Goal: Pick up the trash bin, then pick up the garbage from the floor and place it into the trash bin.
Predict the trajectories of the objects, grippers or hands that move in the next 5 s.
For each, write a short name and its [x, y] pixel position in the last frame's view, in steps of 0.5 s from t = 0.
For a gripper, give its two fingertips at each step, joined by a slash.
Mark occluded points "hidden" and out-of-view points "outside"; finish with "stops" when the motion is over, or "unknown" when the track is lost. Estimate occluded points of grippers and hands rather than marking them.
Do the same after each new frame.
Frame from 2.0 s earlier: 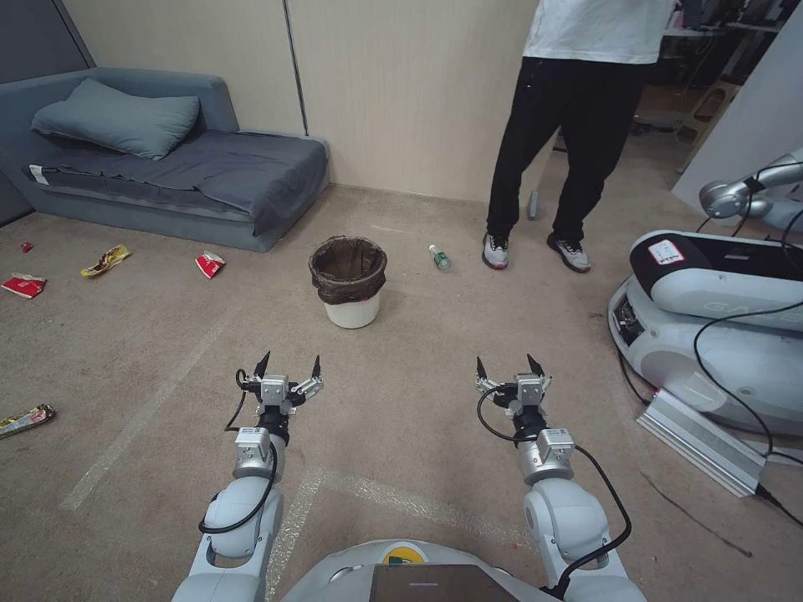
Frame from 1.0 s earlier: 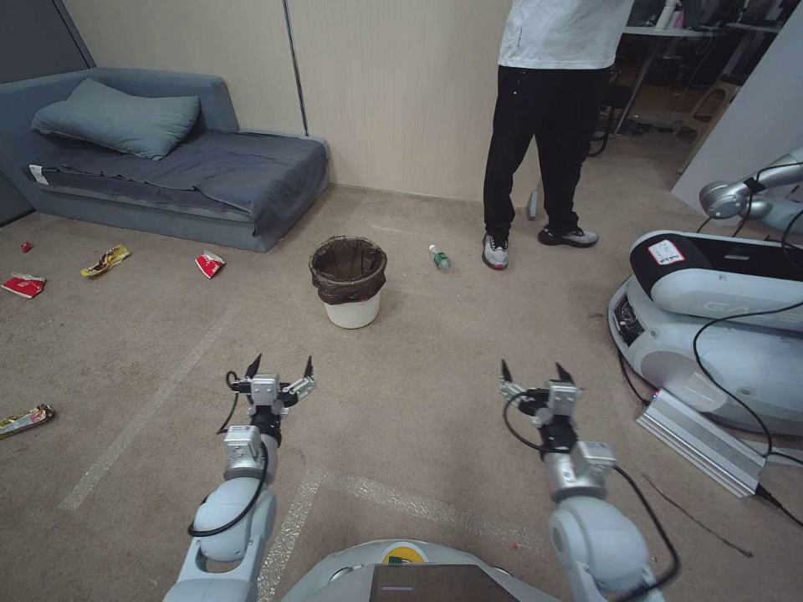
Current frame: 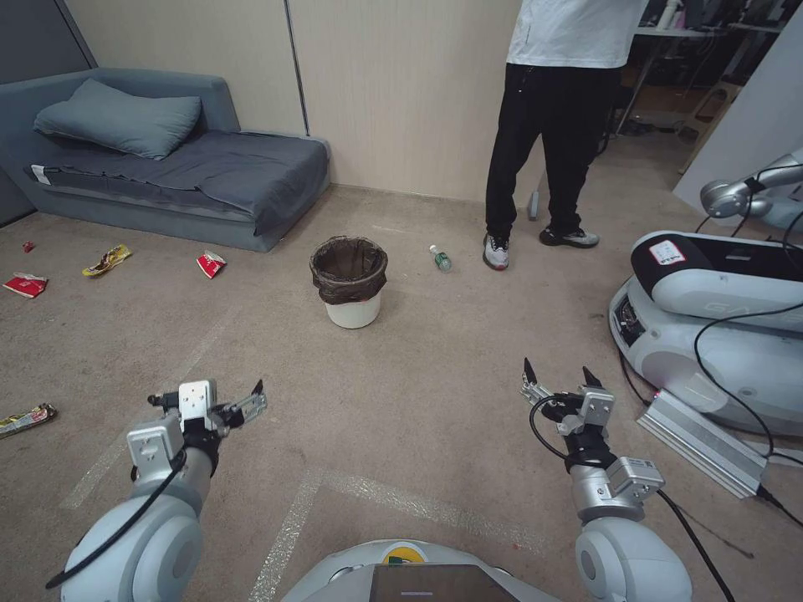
white trash bin with dark liner: [349, 282] [349, 282] [349, 283] [347, 290] [345, 310] [341, 333] [336, 362] [333, 385] stops
clear plastic bottle with green label: [440, 258] [440, 258] [441, 259] [442, 265] [445, 279] [447, 294] [452, 315] [455, 330] stops
robot's left gripper: [202, 385]/[263, 374] [207, 387]/[268, 377] [211, 379]/[270, 370] [217, 375]/[275, 367] [218, 377]/[276, 369] [217, 379]/[275, 372] [217, 379]/[275, 371] [215, 370]/[273, 363] [232, 331]/[288, 331] [261, 335]/[305, 329] [263, 357]/[305, 348]
robot's right gripper: [582, 369]/[527, 360] [582, 369]/[526, 361] [580, 368]/[525, 360] [578, 366]/[523, 358] [579, 367]/[524, 359] [577, 368]/[523, 360] [576, 368]/[522, 360] [578, 362]/[523, 355] [580, 366]/[524, 359] [569, 368]/[516, 362] [555, 371]/[503, 365]

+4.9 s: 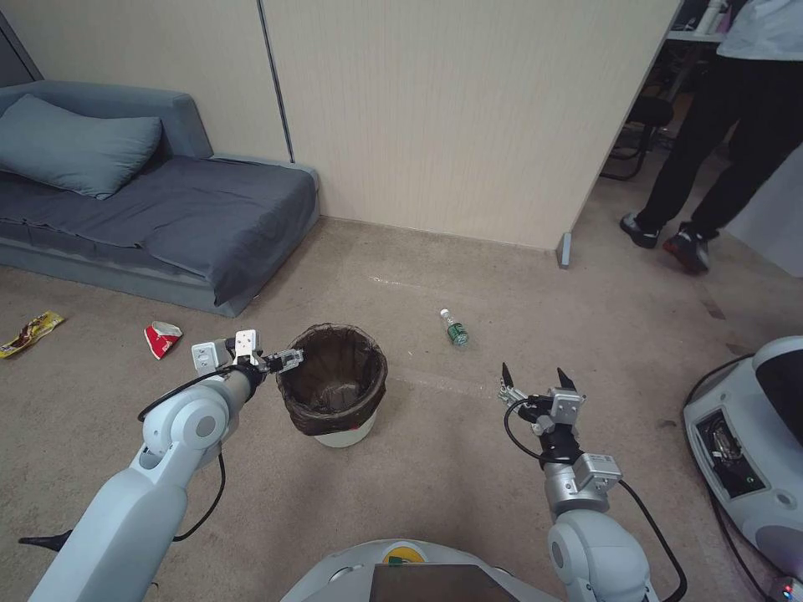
white trash bin with dark liner: [333, 385] [333, 385] [333, 385] [333, 385] [333, 385] [333, 386] [330, 386] [326, 379] [321, 364] [316, 355] [316, 353]
robot's left gripper: [264, 352]/[307, 344] [256, 371]/[299, 360] [263, 386]/[304, 375] [264, 389]/[305, 378] [271, 390]/[305, 381] [286, 387]/[298, 384] [289, 383]/[291, 383] [283, 351]/[284, 351] [277, 313]/[278, 313] [260, 323]/[260, 323] [261, 321]/[261, 321]

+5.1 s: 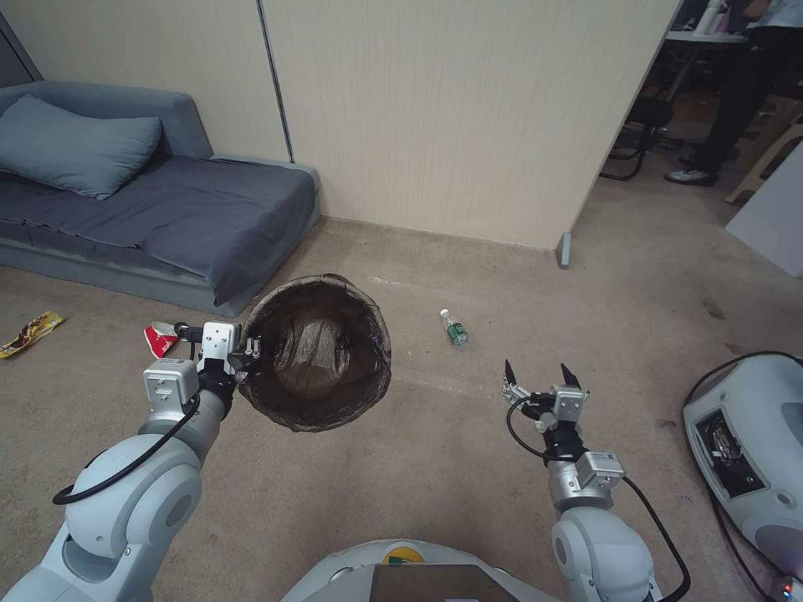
clear plastic bottle with green label: [455, 330] [457, 339] [461, 362] [466, 387] [473, 417] [478, 440] stops
robot's right gripper: [559, 367]/[506, 363] [561, 364]/[509, 360] [560, 365]/[507, 361] [559, 366]/[507, 362] [558, 368]/[506, 363] [553, 371]/[502, 366] [514, 399]/[472, 391] [487, 415]/[449, 410] [503, 427]/[465, 425] [490, 435]/[453, 434] [487, 445]/[458, 444]

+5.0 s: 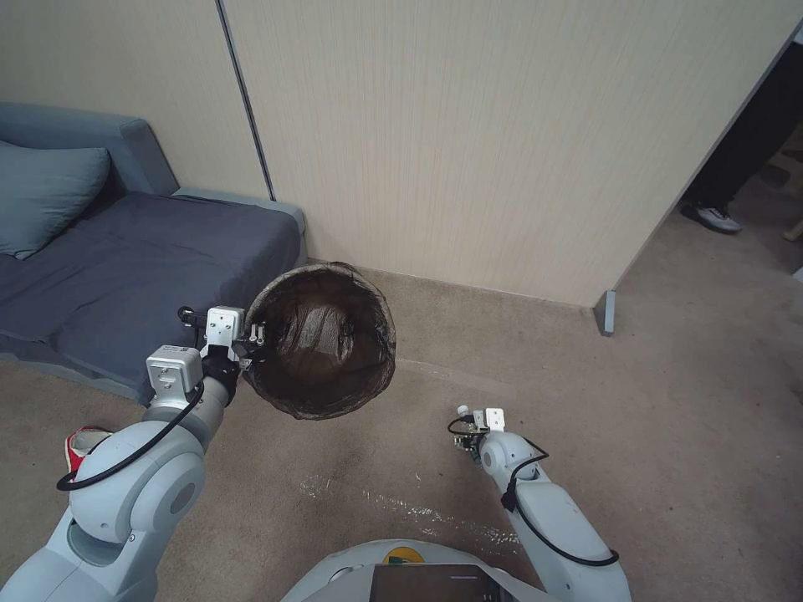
white trash bin with dark liner: [320, 341] [321, 339] [321, 337] [321, 338] [321, 338] [319, 338] [314, 337] [310, 336] stops
clear plastic bottle with green label: [476, 440] [474, 439] [493, 435] [483, 361] [473, 288] [439, 254] [371, 281] [320, 307] [299, 328] [303, 336] [316, 354]
robot's right gripper: [486, 445]/[459, 445] [480, 447]/[466, 447] [496, 434]/[485, 434] [529, 364]/[516, 363] [507, 261]/[493, 265] [422, 235]/[408, 243] [344, 264]/[331, 271] [313, 305]/[300, 312] [292, 324]/[279, 330] [297, 323]/[273, 332] [309, 303]/[262, 321]

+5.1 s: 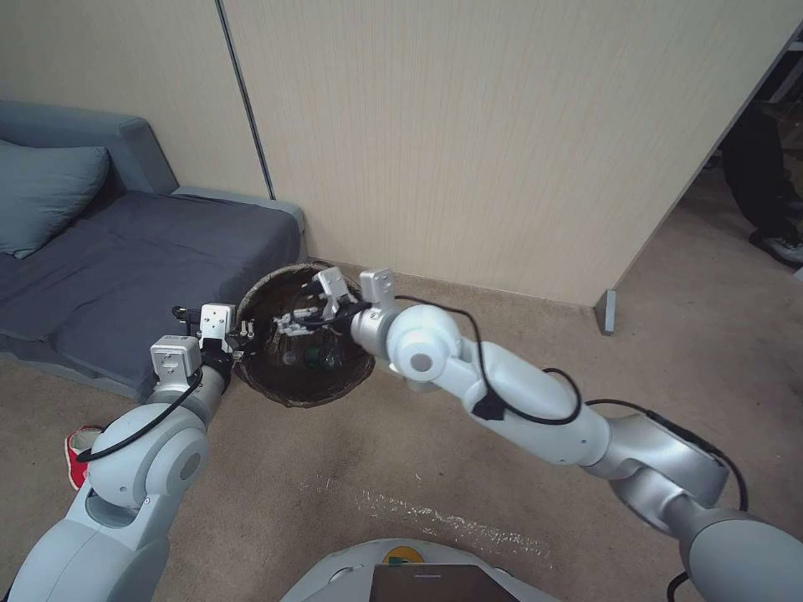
white trash bin with dark liner: [305, 335] [308, 336] [307, 337] [312, 339] stops
robot's left gripper: [252, 304]/[252, 304] [253, 307]/[254, 307] [249, 312]/[249, 312] [256, 313]/[256, 313] stops
robot's right gripper: [314, 294]/[267, 312] [425, 213]/[378, 223] [610, 286]/[555, 279] [633, 335]/[569, 326] [617, 340]/[556, 333] [611, 342]/[550, 335] [611, 343]/[551, 335] [603, 335]/[545, 331] [602, 338]/[544, 331] stops

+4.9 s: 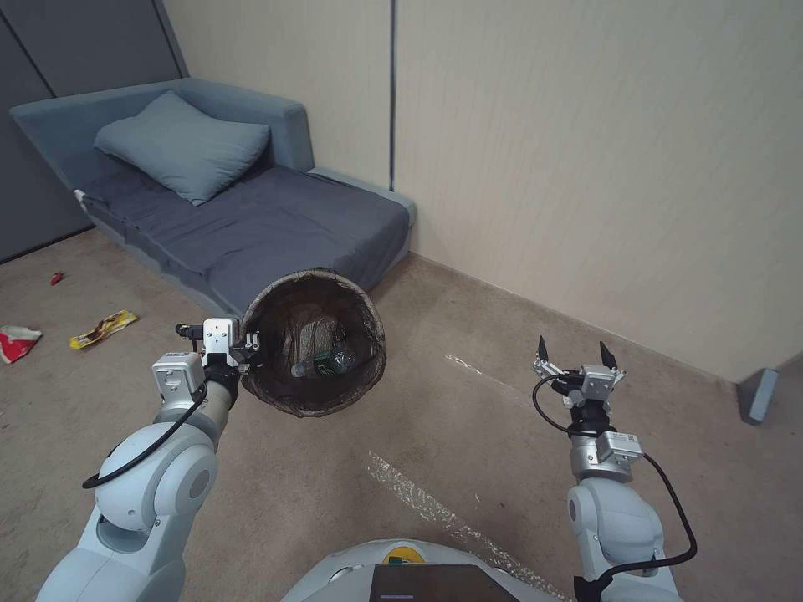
robot's right gripper: [601, 343]/[543, 336] [598, 342]/[540, 336] [595, 343]/[538, 337] [595, 340]/[538, 335] [590, 338]/[534, 337] [581, 338]/[526, 338] [575, 338]/[521, 338] [576, 341]/[523, 341] [579, 343]/[525, 340] [574, 341]/[521, 339] [573, 338]/[520, 338]

